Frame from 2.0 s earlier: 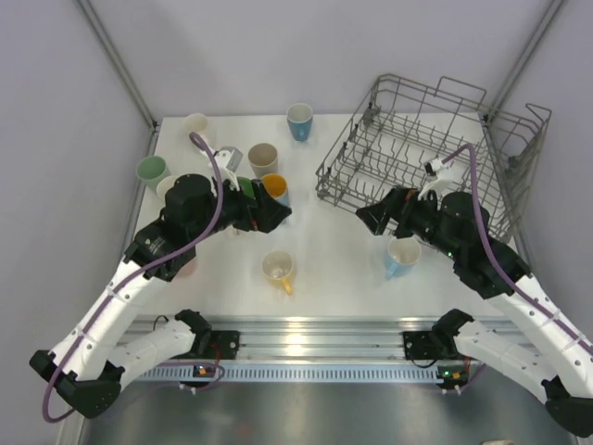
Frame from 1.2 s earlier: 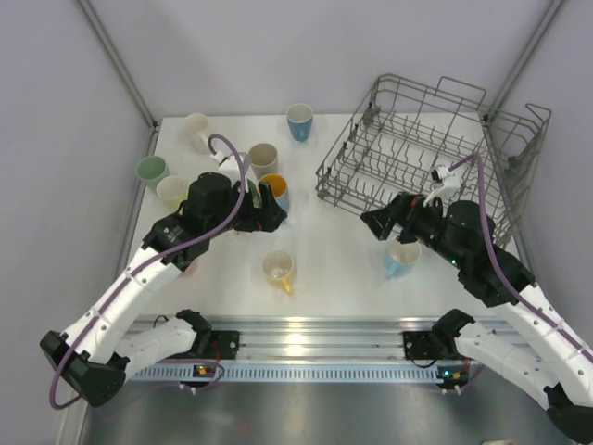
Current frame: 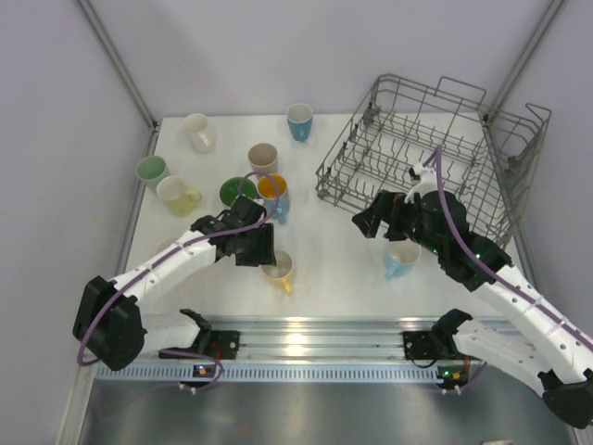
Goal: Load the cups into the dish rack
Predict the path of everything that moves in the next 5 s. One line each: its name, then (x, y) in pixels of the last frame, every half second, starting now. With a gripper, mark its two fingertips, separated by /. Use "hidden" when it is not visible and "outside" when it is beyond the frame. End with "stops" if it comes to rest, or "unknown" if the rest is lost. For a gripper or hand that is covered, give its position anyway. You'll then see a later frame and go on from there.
yellow mug: (279, 271) (282, 257) (293, 225) (300, 217) (301, 212) (307, 204) (327, 191) (366, 139) (381, 85) (407, 94) hidden
robot's left gripper: (259, 264)/(274, 263) (266, 257)/(268, 257) (275, 210)/(277, 210) (283, 209)/(284, 210) (286, 207)/(287, 208) (284, 201)/(285, 203) (274, 203)/(291, 220) (256, 205)/(282, 215) (232, 218)/(264, 227) (225, 224)/(257, 232) (222, 225)/(255, 232)
robot's right gripper: (354, 217)/(383, 216) (343, 227)/(367, 222) (324, 239)/(333, 236) (309, 244)/(314, 238) (297, 242)/(299, 239) (291, 240)/(291, 239) (311, 224)/(312, 224) (355, 157)/(359, 158) (378, 100)/(382, 101) (402, 105)/(405, 106) (398, 113)/(401, 114)

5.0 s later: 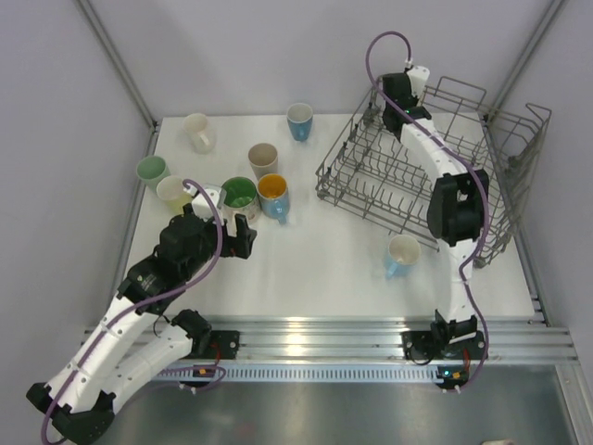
robot's left gripper: (222, 225)/(255, 232) (220, 224)/(253, 231) (220, 225)/(253, 232) (221, 225)/(254, 232) (221, 225)/(254, 232) (221, 225)/(254, 232) (220, 222)/(253, 229) (224, 197)/(259, 203) (221, 189)/(255, 188) (235, 202)/(261, 205) (241, 206)/(260, 210)
robot's right gripper: (398, 114)/(400, 115) (395, 122)/(398, 123) (392, 131)/(394, 132) (392, 131)/(396, 132) (391, 131)/(396, 132) (386, 126)/(397, 130) (382, 102)/(409, 115) (359, 147)/(388, 150) (359, 190)/(385, 188) (362, 205)/(387, 201) (364, 208)/(389, 202)

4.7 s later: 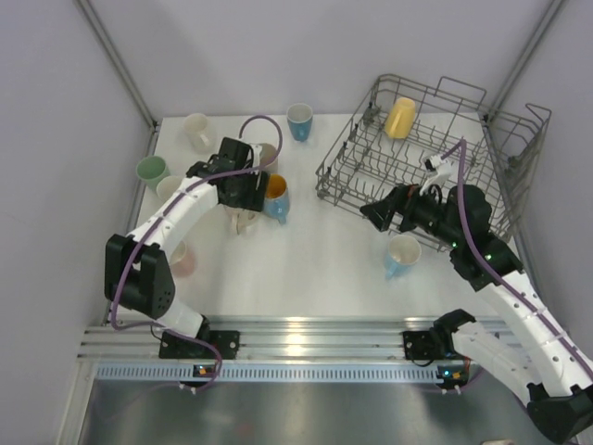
cream floral mug with green interior: (241, 202) (241, 202) (241, 202) (236, 208) (228, 215) (246, 201) (280, 177) (292, 173) (293, 169) (291, 169) (296, 176)
robot's left gripper: (241, 205)/(263, 209) (242, 206)/(259, 210) (242, 206)/(254, 209) (244, 209)/(252, 211) (246, 212)/(248, 212) (242, 179)/(245, 179) (283, 181)/(285, 181) (297, 183)/(298, 185) (293, 183)/(294, 186) (292, 184)/(294, 187) (291, 197)/(295, 210)
robot's right gripper: (362, 207)/(387, 202) (365, 208)/(389, 202) (364, 209)/(389, 203) (365, 210)/(390, 204) (365, 211)/(388, 205) (350, 213)/(367, 208) (312, 220)/(323, 218) (286, 213)/(292, 213) (285, 208)/(283, 208) (280, 207)/(279, 207) (285, 215)/(285, 215)

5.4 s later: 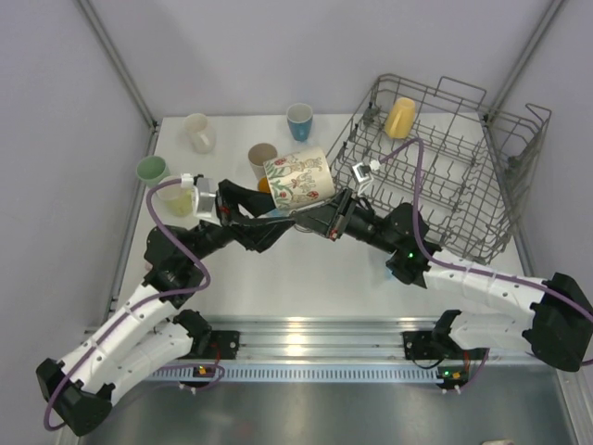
cream floral mug with green interior: (299, 182) (342, 153) (413, 103) (432, 93) (442, 91) (455, 104) (450, 119) (447, 127) (445, 129) stops
robot's left gripper: (289, 196)/(296, 217) (282, 189)/(298, 219) (251, 195)/(279, 213) (235, 209)/(266, 225) (226, 213)/(257, 229) (228, 213)/(259, 229) (230, 214)/(262, 230) stops
robot's right gripper: (289, 215)/(289, 215) (327, 182)/(328, 183) (396, 129)/(400, 131) (425, 116)/(429, 117) (433, 117)/(437, 118) (444, 123)/(448, 124) (441, 132)/(445, 133) (437, 140)/(441, 141) (434, 133)/(444, 136) (433, 138)/(445, 143) (427, 118)/(458, 130)

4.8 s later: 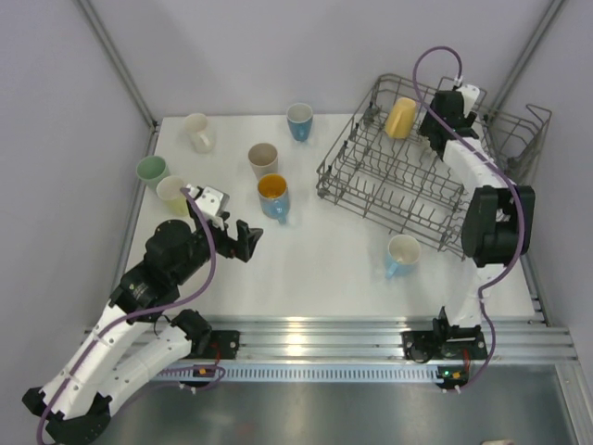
blue butterfly mug with orange interior: (274, 197) (274, 197) (274, 197) (274, 197) (274, 197) (274, 197) (274, 197) (276, 194) (279, 191) (280, 188) (281, 187)
robot's left gripper: (230, 214)/(262, 229) (228, 204)/(261, 216) (234, 195)/(269, 203) (239, 192)/(273, 198) (237, 196)/(268, 200) (242, 201)/(270, 204) (237, 198)/(265, 193) (235, 201)/(261, 194) (245, 200)/(267, 193) (246, 197)/(268, 190) (249, 184)/(271, 176)
robot's right gripper: (431, 129)/(452, 137) (418, 108)/(453, 117) (345, 188)/(374, 179) (392, 188)/(424, 178) (389, 190)/(423, 182) (389, 192)/(423, 184) (378, 195)/(411, 186) (376, 197)/(408, 188) (376, 197)/(408, 188) (378, 196)/(411, 187) (381, 196)/(414, 188)

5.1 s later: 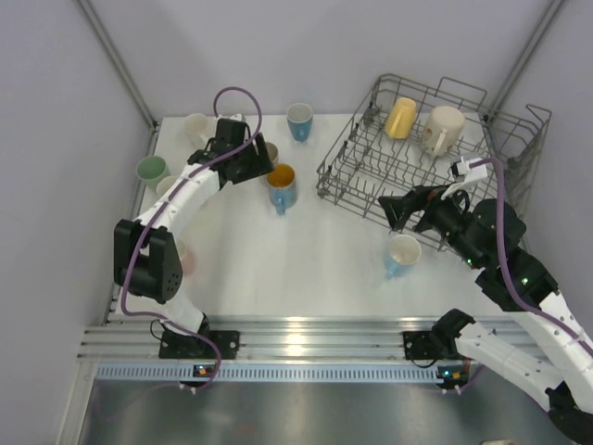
blue butterfly mug with orange interior: (282, 186) (282, 190) (283, 196) (289, 190) (309, 160) (313, 156) (317, 161) (334, 153) (367, 139) (405, 125) (471, 105)
robot's left gripper: (252, 176)/(273, 169) (262, 187)/(277, 182) (266, 193)/(268, 193) (271, 185)/(273, 184) (292, 162)/(293, 160) (300, 155)/(300, 154) (310, 164)/(310, 164) (310, 169)/(309, 168) (297, 175)/(297, 174) (274, 179)/(293, 180) (242, 198)/(271, 203)
robot's right gripper: (381, 196)/(414, 188) (384, 196)/(418, 187) (384, 196)/(418, 188) (359, 208)/(387, 197) (337, 210)/(354, 198) (321, 199)/(334, 189) (302, 189)/(309, 179) (305, 191)/(307, 189) (336, 185)/(338, 184) (392, 142)/(398, 142) (465, 128)/(471, 130)

